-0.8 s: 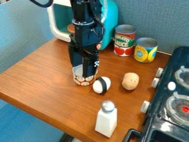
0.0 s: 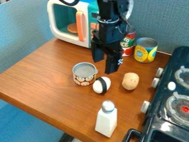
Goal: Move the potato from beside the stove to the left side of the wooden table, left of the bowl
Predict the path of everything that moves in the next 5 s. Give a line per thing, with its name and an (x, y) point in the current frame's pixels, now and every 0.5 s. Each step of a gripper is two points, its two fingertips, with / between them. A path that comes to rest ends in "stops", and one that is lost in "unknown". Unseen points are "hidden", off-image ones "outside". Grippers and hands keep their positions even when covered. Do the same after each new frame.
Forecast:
beige potato: (130, 81) (130, 81) (130, 81) (130, 82) (127, 81) (104, 68) (64, 63) (30, 66) (28, 78) (25, 79) (31, 81)
black robot gripper: (98, 61)/(111, 73) (115, 68)/(130, 79) (122, 76)/(137, 86) (123, 80)/(137, 89) (120, 79)/(133, 89) (98, 66)/(112, 76) (57, 63)/(72, 71) (23, 68)/(38, 73) (20, 78)/(34, 84) (15, 78)/(30, 84) (14, 64)/(33, 68)

